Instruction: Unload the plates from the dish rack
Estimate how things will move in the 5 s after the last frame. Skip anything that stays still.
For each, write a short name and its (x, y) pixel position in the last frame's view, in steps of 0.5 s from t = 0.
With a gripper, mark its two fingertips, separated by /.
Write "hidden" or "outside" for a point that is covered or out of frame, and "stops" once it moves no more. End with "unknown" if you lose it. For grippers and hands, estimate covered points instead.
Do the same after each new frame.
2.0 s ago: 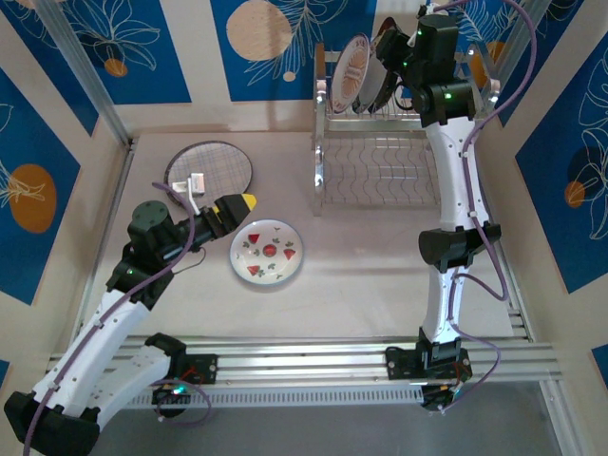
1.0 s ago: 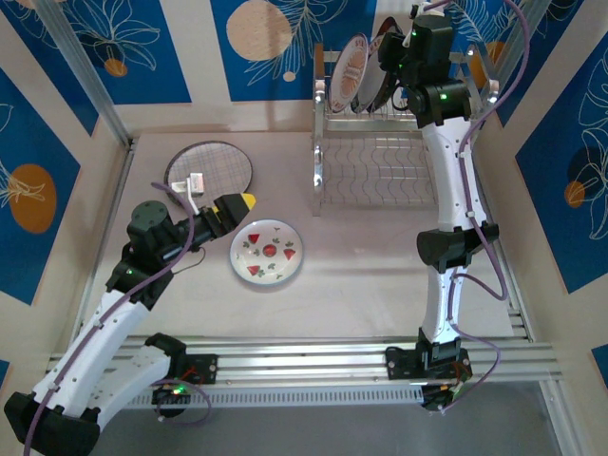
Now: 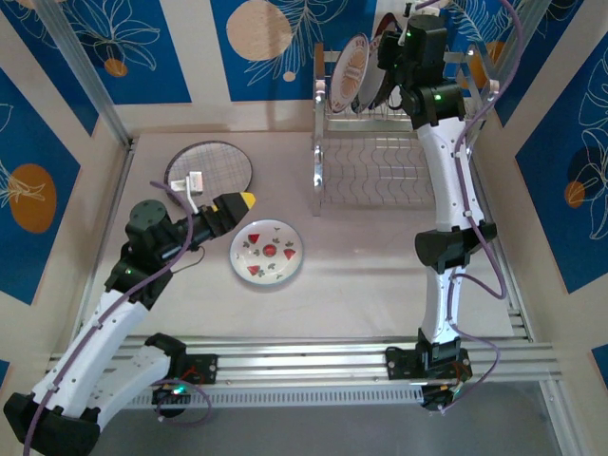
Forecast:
cream plate with dark red rim: (384, 62) (385, 61) (385, 56) (387, 51) (397, 41) (412, 38) (428, 40) (453, 47) (472, 68) (473, 101) (438, 136)
robot's left gripper: (241, 204)/(252, 196) (242, 204)/(253, 195) (242, 204)/(253, 195) (242, 201)/(254, 192) (242, 198)/(253, 189) (242, 195)/(252, 186) (242, 192)/(253, 182) (245, 184)/(254, 172) (277, 175)/(287, 161) (353, 172)/(363, 155) (385, 170)/(392, 153)
robot's right gripper: (389, 35)/(400, 38) (392, 34)/(402, 36) (392, 28)/(403, 29) (393, 29)/(403, 29) (413, 16)/(422, 16) (432, 11)/(441, 12) (448, 17)/(457, 18) (481, 20)/(490, 22) (511, 50)/(520, 52) (519, 89)/(526, 93) (479, 124)/(485, 128)

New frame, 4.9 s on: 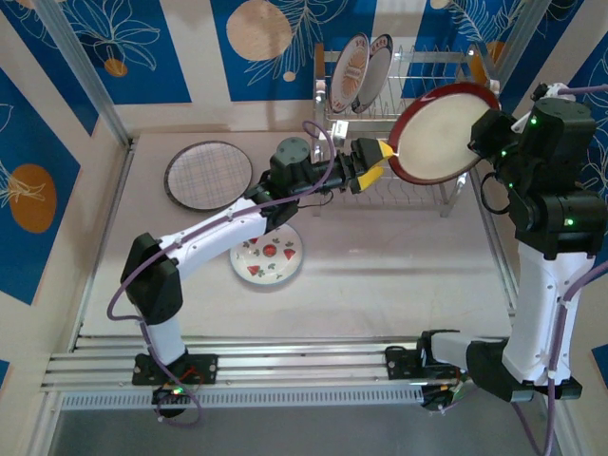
cream plate with dark red rim: (444, 134) (416, 147) (389, 159) (353, 172) (295, 192) (263, 226) (256, 248) (257, 251) (260, 251) stops
robot's left gripper: (384, 171)/(392, 154) (385, 171)/(389, 160) (372, 170)/(373, 166) (325, 180)/(327, 176) (263, 199)/(264, 195) (240, 243)/(242, 239) (235, 264)/(237, 260) (239, 263)/(241, 259) (242, 262)/(244, 258) (245, 260)/(248, 256) (243, 267)/(252, 254)
robot's right gripper: (489, 118)/(495, 122) (456, 138)/(460, 142) (438, 141)/(442, 144) (399, 137)/(410, 149) (360, 155)/(374, 150) (338, 204)/(349, 181) (325, 231)/(332, 204) stops

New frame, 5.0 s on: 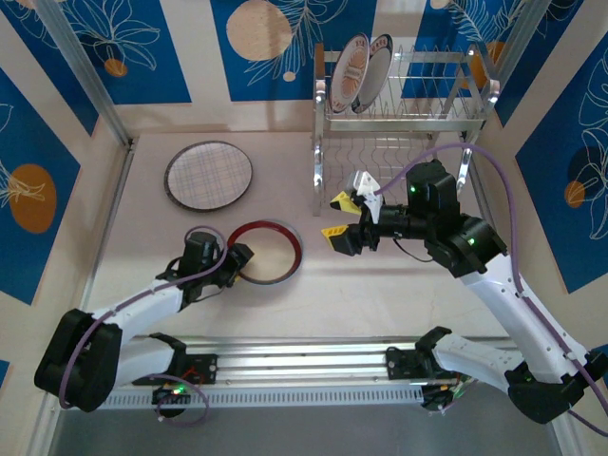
robot's left gripper: (243, 267)/(252, 254) (240, 269)/(254, 252) (238, 268)/(256, 251) (236, 268)/(257, 251) (237, 267)/(261, 252) (237, 268)/(263, 252) (235, 266)/(263, 252) (231, 217)/(258, 201) (222, 152)/(239, 147) (212, 143)/(231, 143) (207, 142)/(228, 143)
robot's right gripper: (323, 231)/(332, 205) (322, 230)/(332, 205) (323, 227)/(334, 202) (325, 221)/(337, 198) (326, 219)/(339, 196) (326, 218)/(339, 195) (331, 207)/(348, 187) (383, 98)/(409, 98) (383, 62)/(404, 69) (378, 65)/(395, 71) (377, 69)/(387, 73)

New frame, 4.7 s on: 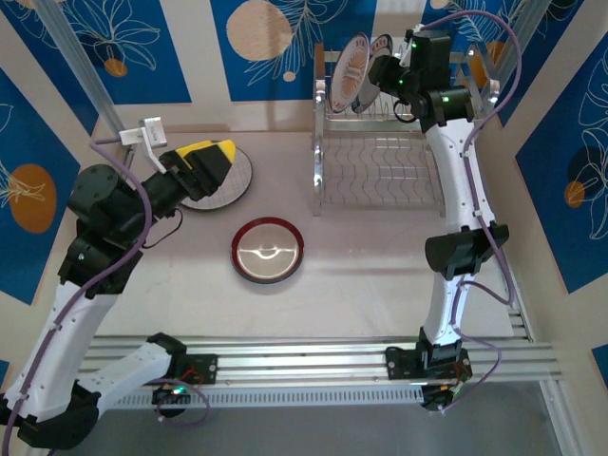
white plate with green lettered rim: (372, 74) (372, 74) (377, 72) (383, 62) (413, 55) (423, 71) (393, 112) (367, 136) (343, 146) (334, 153) (324, 161)
robot's left gripper: (213, 143)/(232, 143) (204, 143)/(226, 144) (203, 144)/(225, 144) (204, 142)/(224, 142) (215, 135)/(233, 134) (238, 137)/(252, 130) (280, 156)/(291, 142) (313, 168)/(322, 155) (317, 172)/(323, 164) (316, 168)/(317, 167) (309, 177)/(310, 176)
robot's right gripper: (378, 67)/(392, 73) (377, 69)/(385, 73) (388, 70)/(391, 72) (395, 60)/(398, 61) (434, 46)/(438, 47) (454, 74)/(458, 75) (421, 116)/(423, 117) (382, 141)/(384, 143) (362, 146)/(363, 148) (352, 150)/(353, 152) (350, 154)/(359, 164)

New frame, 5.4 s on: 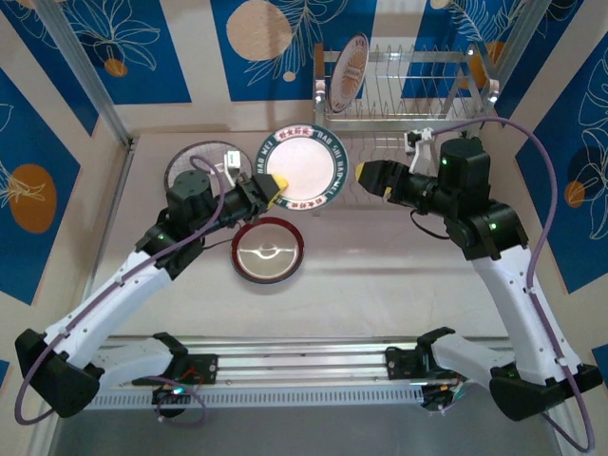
white plate with green lettered rim: (301, 167) (283, 203) (272, 233) (268, 251) stops
robot's left gripper: (284, 183)/(284, 182) (268, 216)/(269, 215) (257, 248)/(258, 247) (255, 262)/(256, 260) (257, 263)/(257, 262) (254, 266)/(260, 255) (251, 271)/(260, 256) (248, 275)/(259, 259) (248, 275)/(260, 259) (243, 279)/(259, 260) (237, 269)/(260, 244)
robot's right gripper: (357, 170)/(372, 175) (344, 212)/(360, 196) (331, 232)/(345, 210) (325, 233)/(338, 212) (322, 235)/(335, 214) (321, 236)/(334, 215) (321, 236)/(334, 215) (322, 235)/(335, 214) (322, 233)/(336, 212) (325, 224)/(341, 204) (338, 170)/(364, 158)

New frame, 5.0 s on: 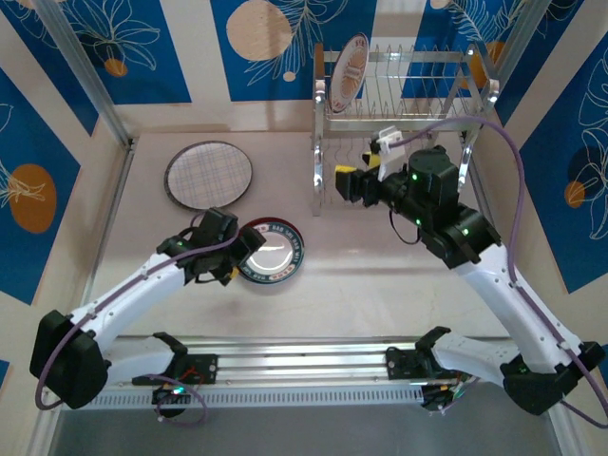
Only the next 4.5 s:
white plate with orange sunburst: (350, 73) (350, 73) (350, 73) (350, 72) (353, 70) (355, 68) (364, 61) (389, 54) (394, 78) (376, 115)
robot's left gripper: (237, 268)/(260, 244) (236, 211)/(260, 190) (223, 161)/(242, 151) (214, 146)/(232, 141) (210, 143)/(229, 138) (210, 143)/(229, 138) (210, 142)/(229, 137) (221, 142)/(239, 136) (249, 145)/(263, 135) (284, 164)/(296, 149)
robot's right gripper: (339, 168)/(364, 157) (356, 86)/(386, 91) (351, 72)/(376, 78) (352, 66)/(366, 71) (364, 64)/(369, 66) (370, 62)/(373, 63) (375, 59)/(378, 60) (407, 48)/(411, 49) (424, 76)/(427, 77) (390, 119)/(391, 121)

